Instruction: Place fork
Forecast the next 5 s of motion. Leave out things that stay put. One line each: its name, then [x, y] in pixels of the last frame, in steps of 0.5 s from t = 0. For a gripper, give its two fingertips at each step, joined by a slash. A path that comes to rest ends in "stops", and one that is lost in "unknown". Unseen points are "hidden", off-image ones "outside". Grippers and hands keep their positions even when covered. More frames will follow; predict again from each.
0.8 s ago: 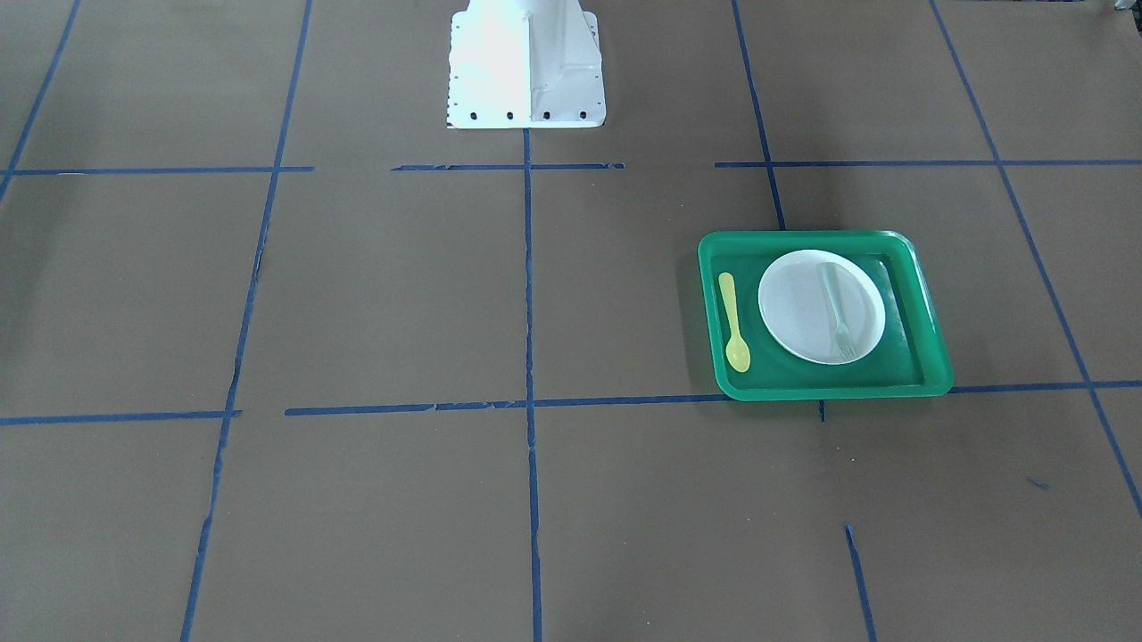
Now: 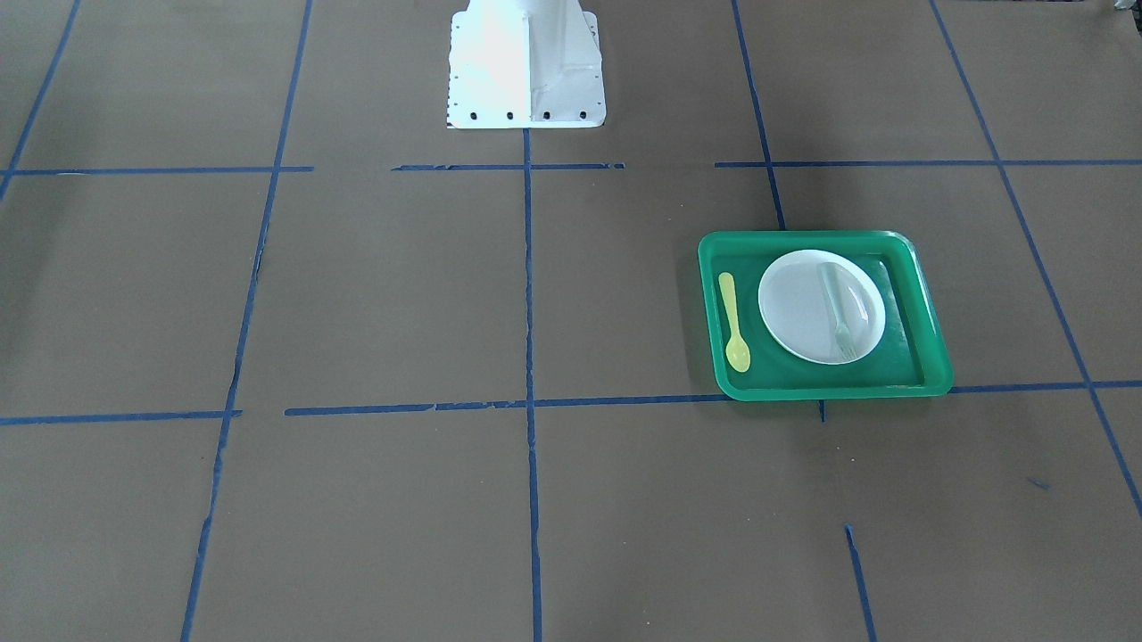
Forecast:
pale green plastic fork: [837, 309] [837, 309] [837, 309] [837, 309] [837, 309] [837, 309] [837, 309] [837, 309] [838, 310] [839, 310] [863, 307]
robot's left gripper: outside outside/[1085, 219] [1018, 275]/[956, 265] [914, 311]/[853, 306] [874, 309]/[816, 304] [864, 308]/[811, 304] [854, 310]/[817, 308] [849, 311]/[820, 309] [847, 310]/[820, 308] [838, 310]/[827, 309] [838, 303]/[827, 302]

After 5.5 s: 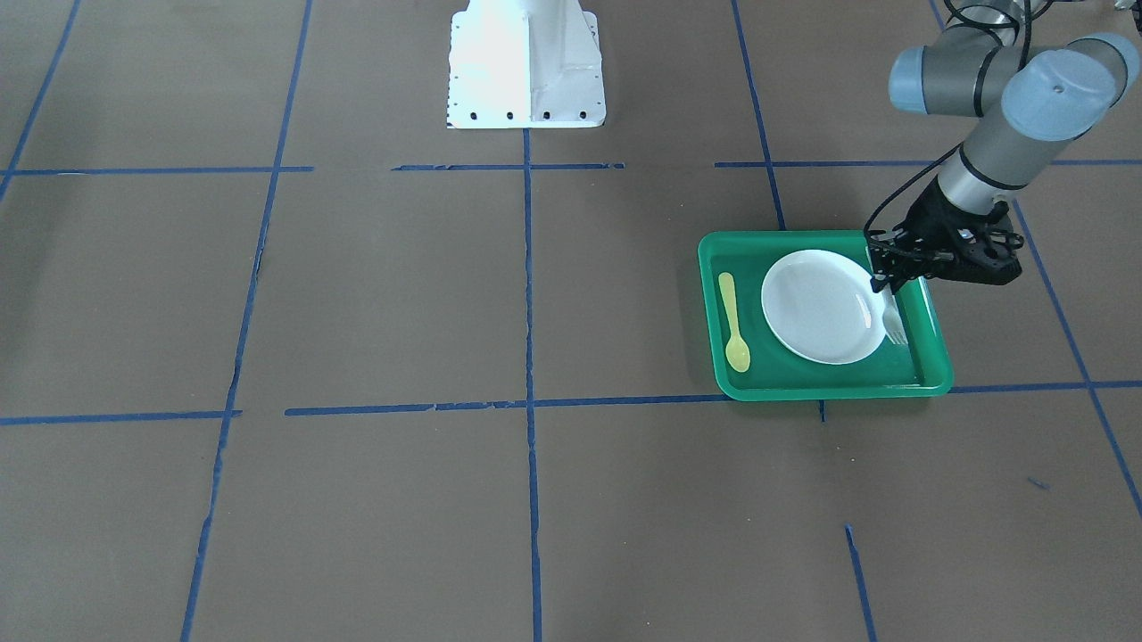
pale green plastic fork: [889, 303] [928, 314] [927, 319] [920, 324] [914, 326] [909, 326] stops
robot's left gripper: [888, 291]/[876, 289] [931, 302]/[919, 302] [932, 316]/[920, 315] [922, 319]/[911, 319] [910, 318]/[896, 318] [927, 312]/[885, 311] [1029, 290]/[965, 281] outside/[1131, 247] outside outside outside

